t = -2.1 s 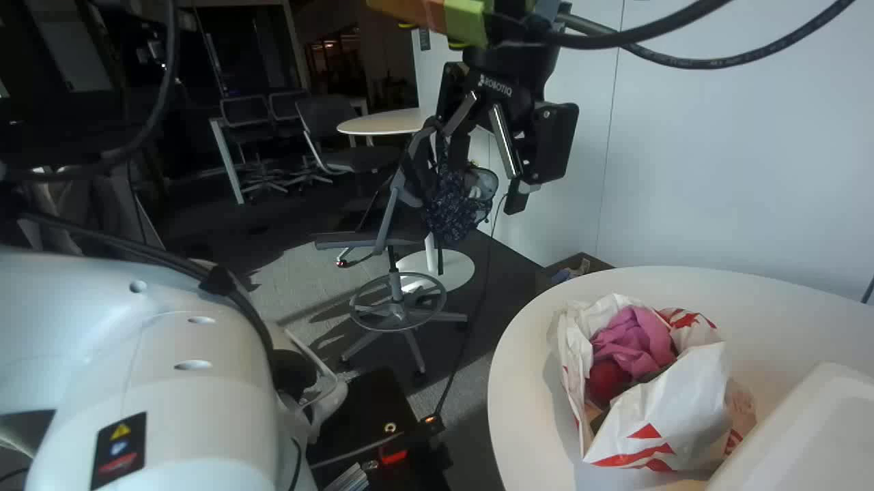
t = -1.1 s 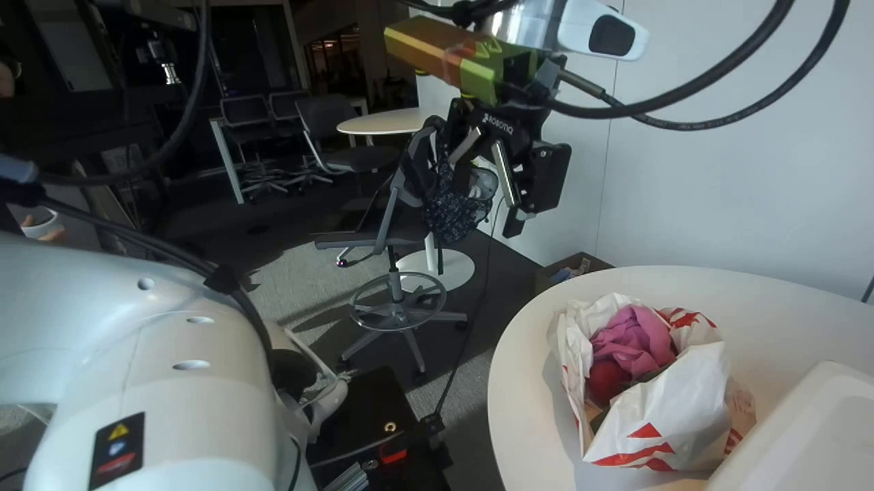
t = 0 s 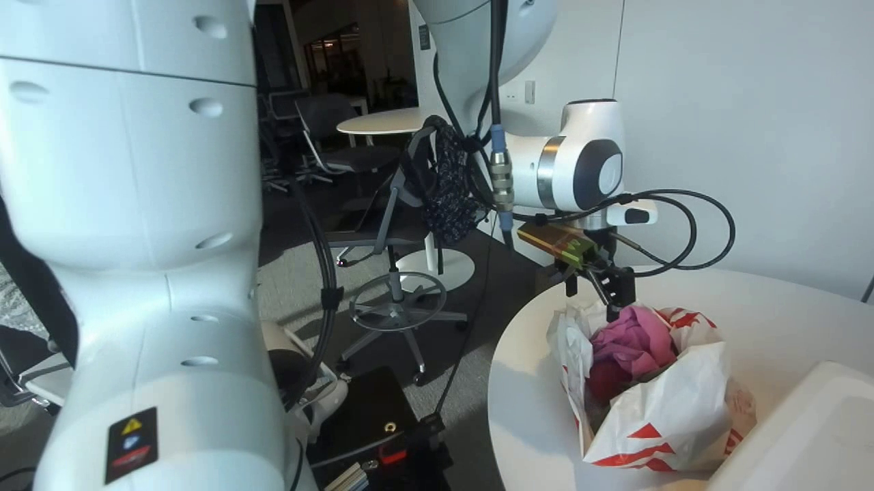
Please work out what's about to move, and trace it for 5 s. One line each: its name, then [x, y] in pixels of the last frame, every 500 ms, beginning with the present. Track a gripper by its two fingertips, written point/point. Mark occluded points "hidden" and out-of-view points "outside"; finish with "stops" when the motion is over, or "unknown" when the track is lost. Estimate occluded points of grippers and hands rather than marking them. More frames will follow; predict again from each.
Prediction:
pink cloth: [632, 341] [632, 341] [631, 348] [630, 353] [632, 353] [671, 302] [732, 223] [839, 248] [842, 343] [845, 384] [848, 416]
gripper: [609, 317]/[571, 295] [657, 349]/[618, 325] [666, 378]/[630, 351] [649, 374]/[634, 361] [643, 366]/[641, 364] [640, 292]/[637, 290] [726, 186]/[723, 185] outside outside outside outside/[873, 394]

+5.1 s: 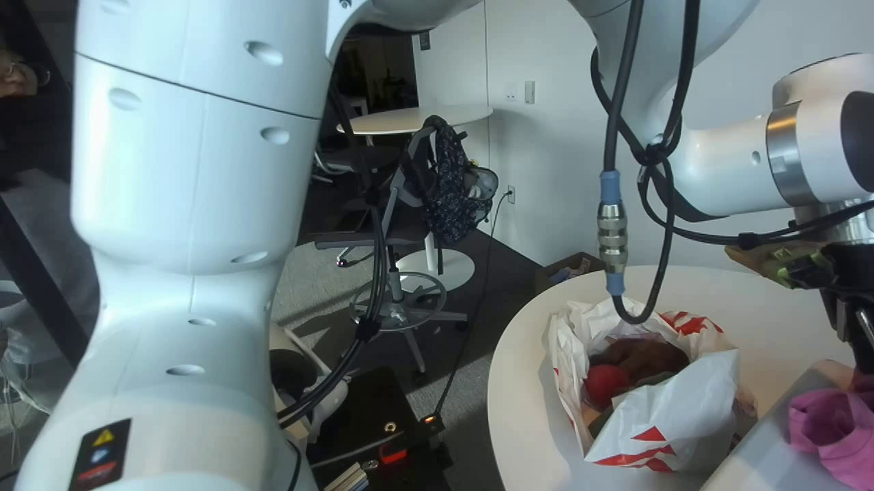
red plush radish with leaves: [616, 386] [616, 386] [616, 386] [616, 386] [617, 388] [618, 393] [617, 391] [616, 367] [635, 294] [689, 264] [745, 328]
green toy fruit: hidden hidden hidden hidden hidden hidden hidden [652, 365] [682, 286] [733, 235] hidden
gripper: outside [766, 302]/[721, 274] [644, 335]/[613, 306] [614, 372]/[592, 340] [642, 404]/[618, 370] [664, 433]/[642, 398] [665, 430]/[646, 399] [659, 394]/[642, 365] [685, 286]/[662, 263] [771, 255]/[737, 230] outside

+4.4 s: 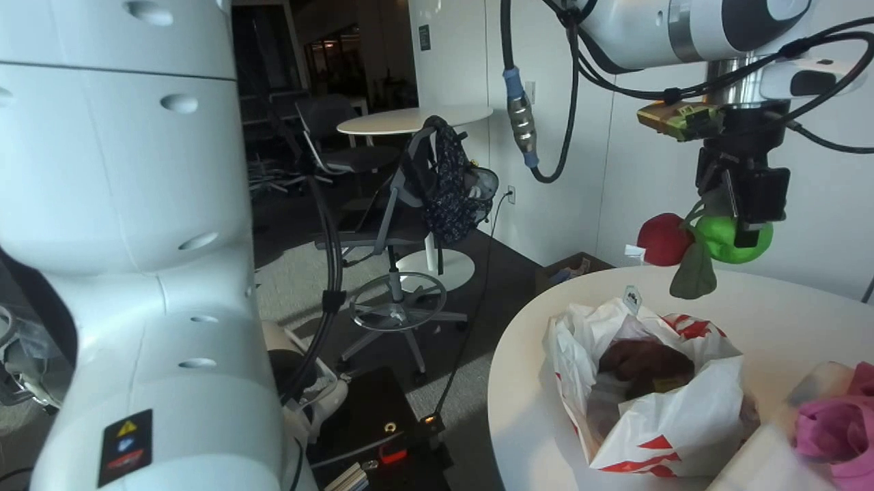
red plush radish with leaves: [677, 251] [734, 316] [791, 380] [844, 443] [842, 458] [838, 461] [833, 464] stops
gripper: [746, 245]/[715, 223] outside/[859, 312] outside outside outside outside [867, 310]/[831, 280] [652, 287]/[637, 261] [615, 347]/[599, 315] [618, 371]/[597, 339] [662, 383]/[635, 352]

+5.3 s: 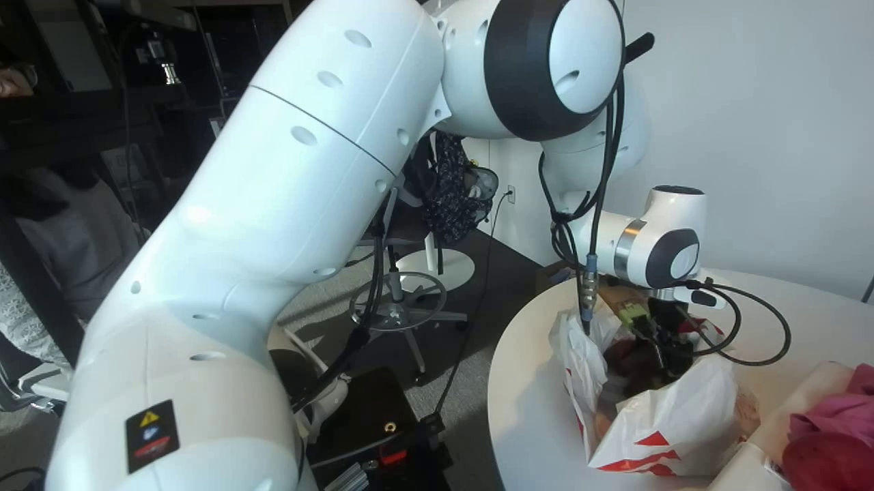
brown plush animal: [646, 368] [650, 371] [651, 372] [649, 360] [614, 323] [585, 314] [573, 276] [630, 253] [729, 302] [673, 293] [635, 263]
white and red plastic bag: [653, 390] [654, 390] [655, 390] [654, 387] [640, 383] [633, 389] [631, 387] [648, 381] [687, 385] [662, 386] [647, 385]
gripper: [667, 381]/[640, 350] [664, 382]/[648, 362] [659, 369]/[656, 366] [653, 343]/[650, 340] [617, 313]/[615, 311] [588, 301]/[585, 299] [566, 267]/[563, 264] [624, 233]/[622, 230] [723, 289]/[719, 286] [665, 298]/[663, 295] [608, 243]/[608, 240]

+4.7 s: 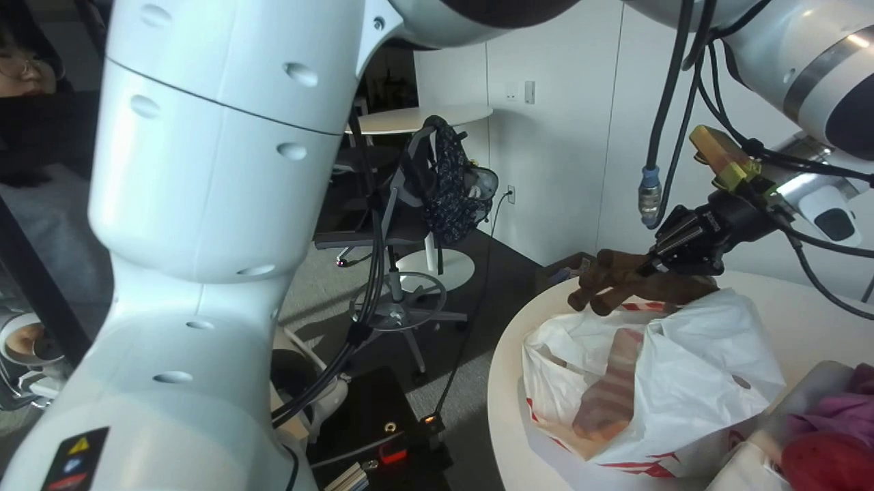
brown plush animal: [647, 285] [630, 252] [612, 220] [721, 211] [844, 261] hidden hidden hidden hidden hidden hidden
gripper: [641, 276]/[640, 273] [597, 237]/[597, 233] [602, 207]/[602, 204] [699, 195]/[699, 190] [843, 257]/[842, 251] outside outside outside [814, 319]/[794, 275] [659, 278]/[644, 249] [579, 344]/[568, 310]

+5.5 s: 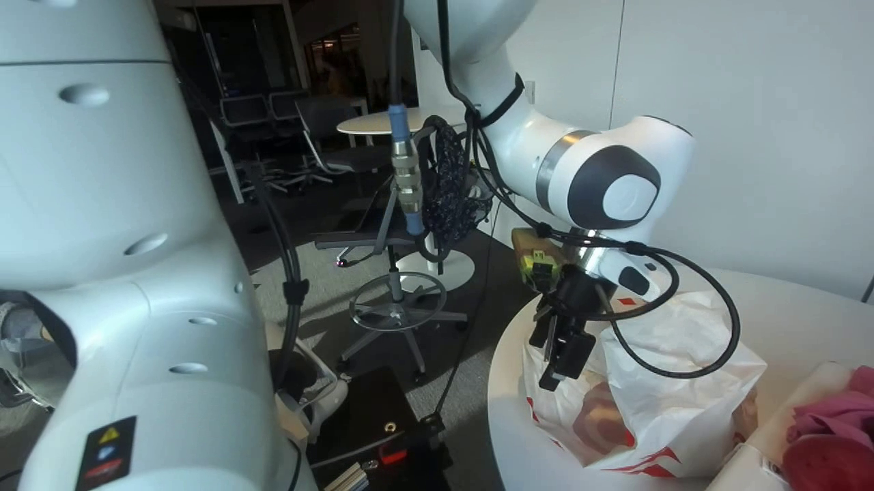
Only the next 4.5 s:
gripper: [547, 386]/[535, 347] [561, 421]/[548, 378] [603, 434]/[584, 391] [639, 462]/[615, 416] [638, 456]/[620, 421] [641, 450]/[628, 426] [595, 391]/[582, 369] [672, 379]/[657, 355] [858, 393]/[833, 359] outside

